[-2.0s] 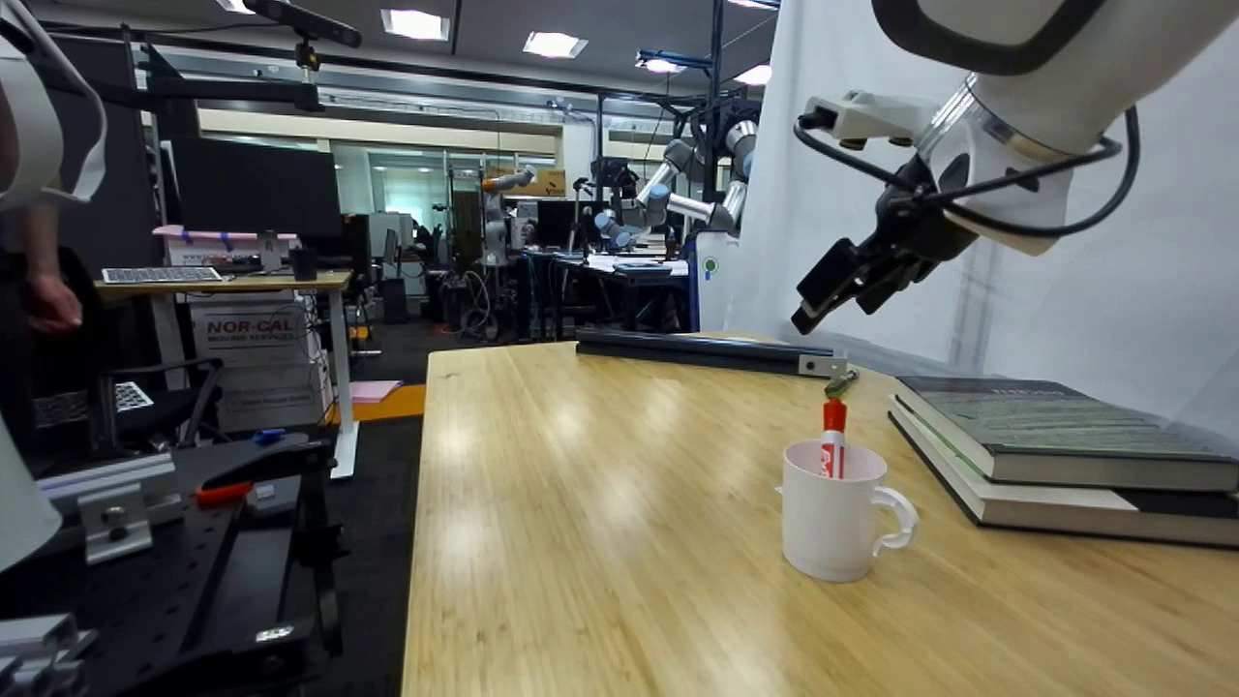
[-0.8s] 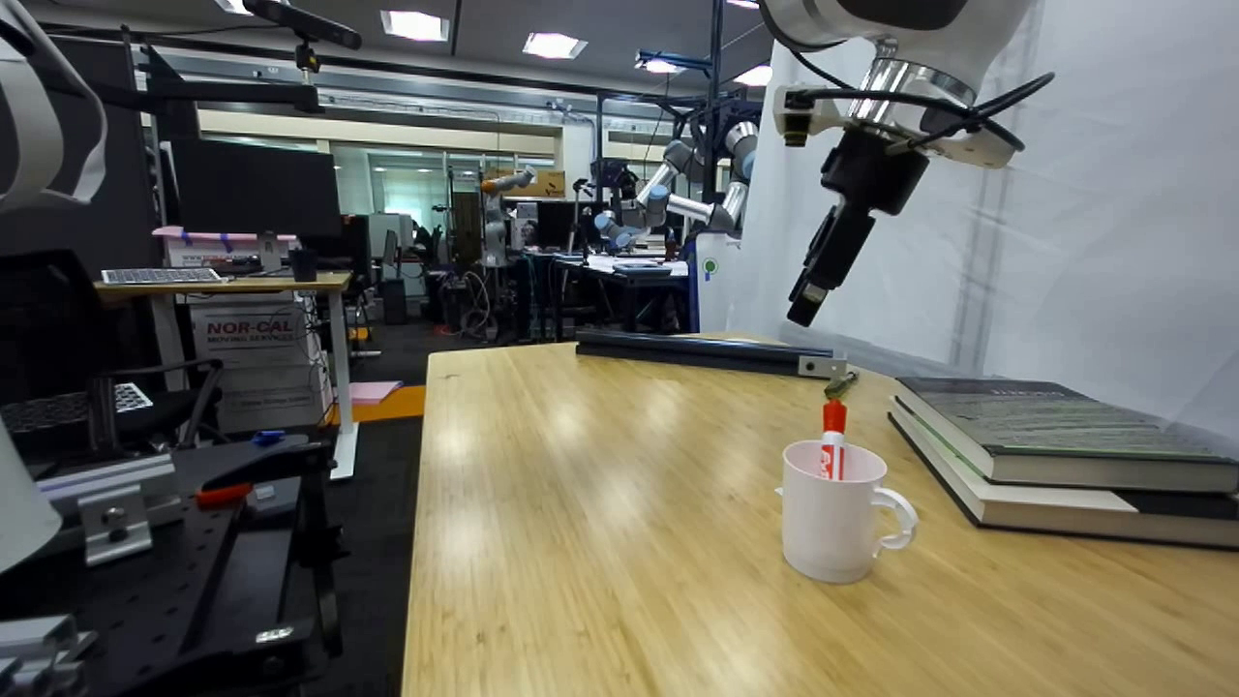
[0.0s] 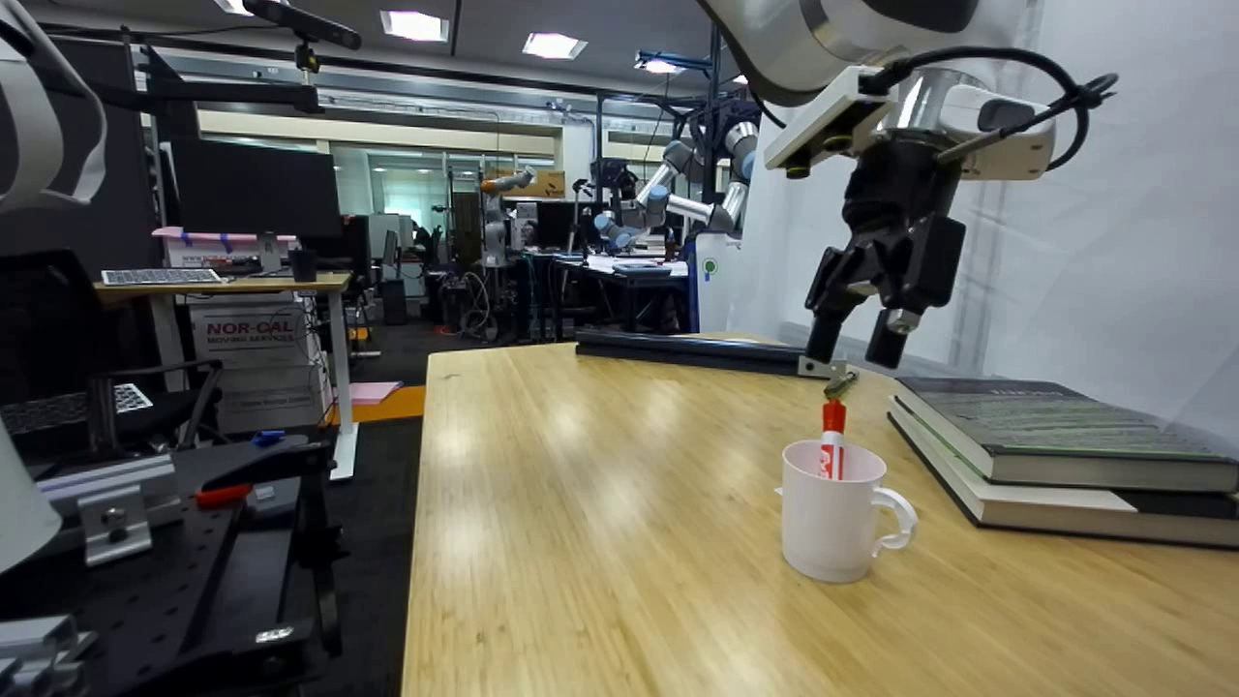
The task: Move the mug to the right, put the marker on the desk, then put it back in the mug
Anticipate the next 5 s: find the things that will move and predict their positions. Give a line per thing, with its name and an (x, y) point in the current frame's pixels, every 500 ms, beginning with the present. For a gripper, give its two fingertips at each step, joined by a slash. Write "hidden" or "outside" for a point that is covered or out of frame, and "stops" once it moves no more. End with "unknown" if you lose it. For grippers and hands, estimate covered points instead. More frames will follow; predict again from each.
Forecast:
white mug: (840, 511) (840, 511) (840, 511) (840, 511) (840, 511) (840, 511) (840, 511) (847, 515) (862, 522) stops
red and white marker: (831, 474) (831, 474) (831, 474) (831, 474) (831, 474) (831, 474) (831, 474) (837, 475) (852, 477) (860, 469) (872, 441)
gripper: (878, 365)/(817, 361) (910, 382)/(817, 385) (888, 382)/(799, 386) (880, 432)/(791, 427) (883, 436)/(793, 431) (898, 431)/(807, 428) (895, 443)/(817, 438) (874, 453)/(843, 451) (881, 454)/(863, 453) (887, 454)/(868, 454) (893, 445)/(874, 444)

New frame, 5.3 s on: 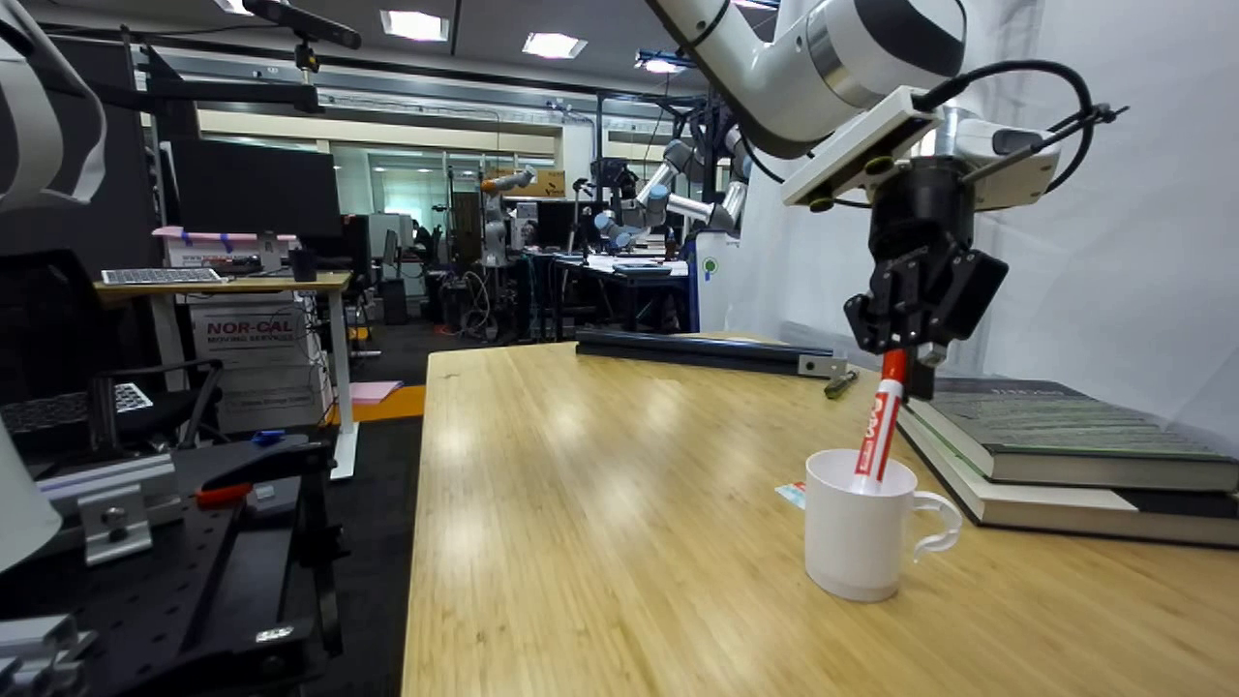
red and white marker: (881, 422) (861, 361) (823, 307) (773, 340) (745, 400) (771, 435) (797, 467) (815, 478) stops
gripper: (914, 400)/(895, 402) (901, 335)/(884, 341) (854, 281)/(842, 288) (799, 324)/(790, 327) (769, 387)/(761, 388) (768, 390)/(756, 390) (787, 382)/(752, 385) (848, 348)/(803, 349) (878, 329)/(831, 329) (877, 329)/(829, 328) (869, 336)/(822, 336)

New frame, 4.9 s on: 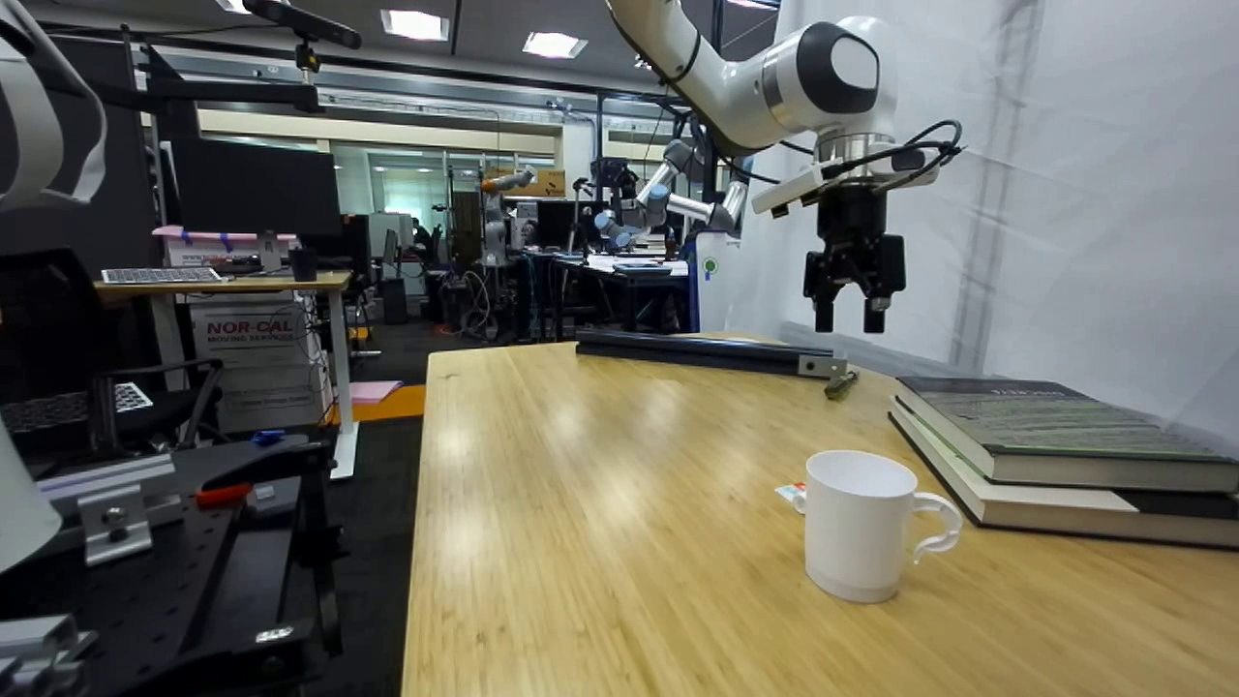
gripper: (871, 334)/(824, 333) (853, 351)/(806, 350) (833, 412)/(781, 403) (822, 454)/(766, 438) (869, 468)/(801, 447) (864, 472)/(795, 451) (859, 480)/(789, 458) (852, 491)/(782, 466) (841, 501)/(774, 474) (818, 494)/(783, 480) (814, 492)/(799, 486)

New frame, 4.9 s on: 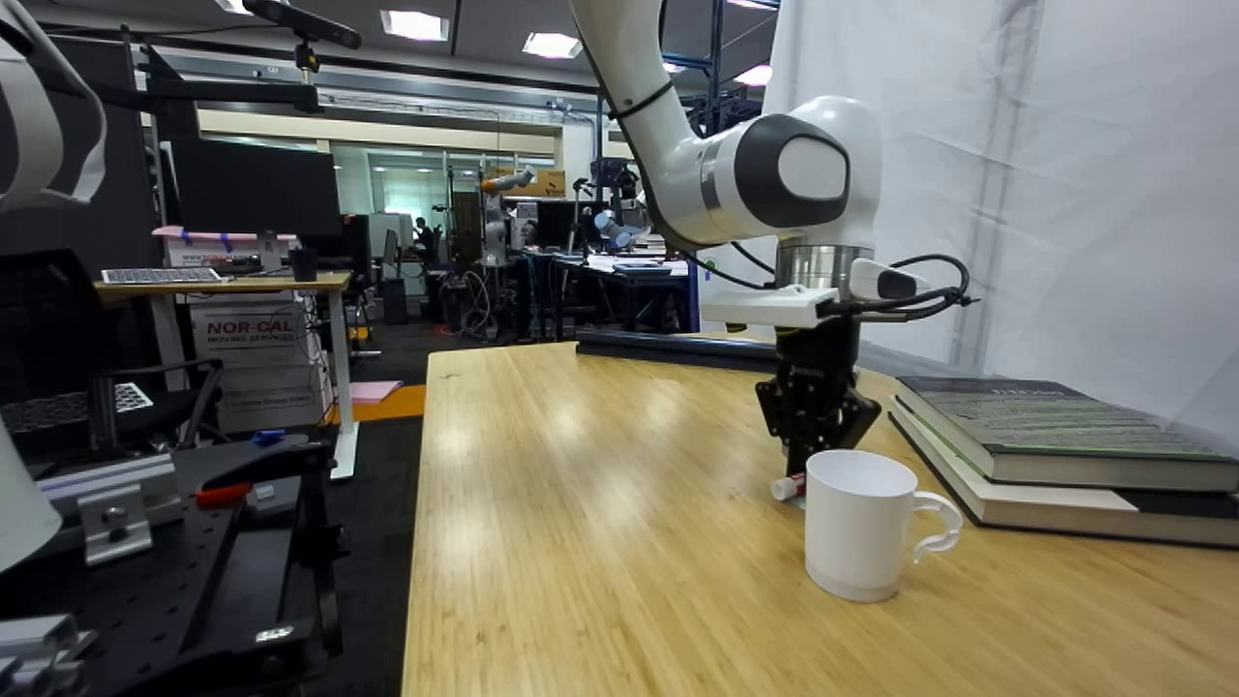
red and white marker: (815, 476) (847, 436) (862, 400) (874, 387) (879, 387) (882, 386) (896, 383) (911, 397) (925, 402) (936, 394) (929, 389)
gripper: (811, 492)/(797, 486) (839, 457)/(826, 452) (848, 415)/(837, 411) (855, 401)/(845, 397) (849, 400)/(845, 397) (849, 400)/(849, 397) (856, 395)/(861, 392) (868, 412)/(876, 409) (880, 424)/(891, 422) (894, 416)/(906, 414) (883, 415)/(896, 413)

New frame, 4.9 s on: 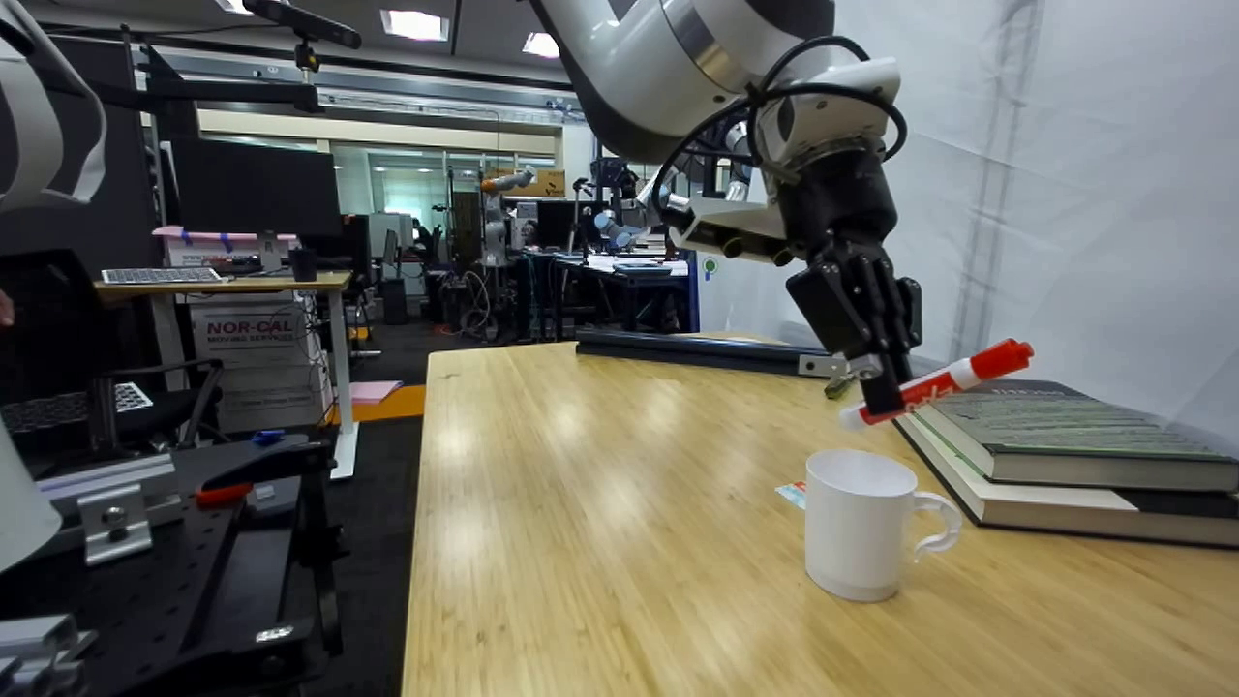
red and white marker: (937, 387) (910, 395) (906, 393) (906, 391) (905, 392) (898, 396) (881, 377) (884, 359) (883, 381) (912, 394) (937, 409)
gripper: (890, 412)/(903, 410) (865, 422)/(880, 422) (864, 419)/(878, 419) (864, 418)/(879, 418) (864, 418)/(879, 418) (856, 423)/(871, 423) (839, 406)/(853, 409) (848, 390)/(863, 395) (847, 413)/(862, 418) (874, 427)/(889, 431) (909, 439)/(923, 443)

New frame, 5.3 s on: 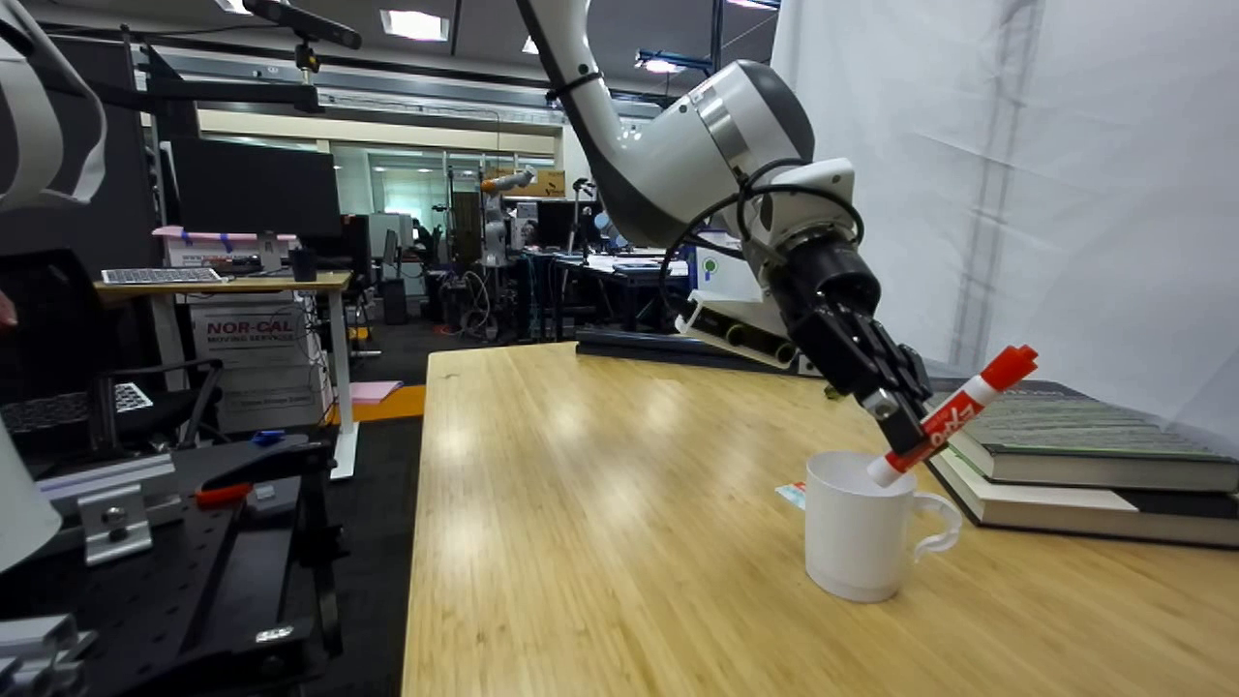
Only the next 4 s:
red and white marker: (951, 416) (944, 430) (902, 486) (885, 503) stops
gripper: (915, 448)/(929, 453) (920, 446)/(934, 450) (904, 433)/(942, 445) (881, 407)/(945, 429) (879, 345)/(920, 374) (872, 336)/(889, 366) (860, 336)/(845, 360) (819, 324)/(782, 339) (802, 323)/(749, 330)

